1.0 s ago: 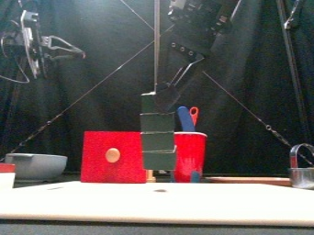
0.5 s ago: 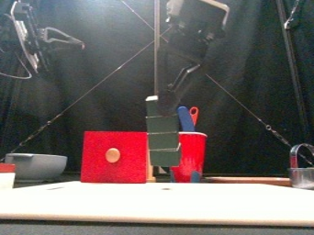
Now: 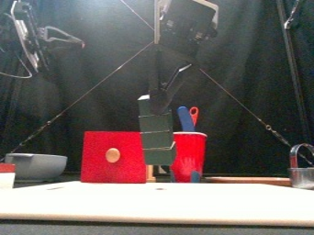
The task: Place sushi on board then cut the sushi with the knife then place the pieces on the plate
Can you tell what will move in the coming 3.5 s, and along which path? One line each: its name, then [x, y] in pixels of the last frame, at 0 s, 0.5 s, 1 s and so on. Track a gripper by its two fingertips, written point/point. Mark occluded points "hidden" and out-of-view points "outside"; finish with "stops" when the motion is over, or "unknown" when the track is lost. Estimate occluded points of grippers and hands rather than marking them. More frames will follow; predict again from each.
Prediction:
green toy sushi roll: [156, 130] [156, 128] [157, 129] [157, 129] [158, 130] [156, 127] [154, 125] [152, 124]
left gripper: [83, 46]/[82, 46] [84, 46]/[83, 46] [84, 44]/[83, 44] [84, 42]/[83, 42] [84, 41]/[83, 41] stops
right gripper: [156, 114]/[156, 112] [156, 111]/[155, 109] [157, 112]/[156, 110] [159, 113]/[158, 111] [159, 114]/[159, 111] [154, 110]/[159, 109] [149, 106]/[158, 106] [145, 103]/[158, 104]

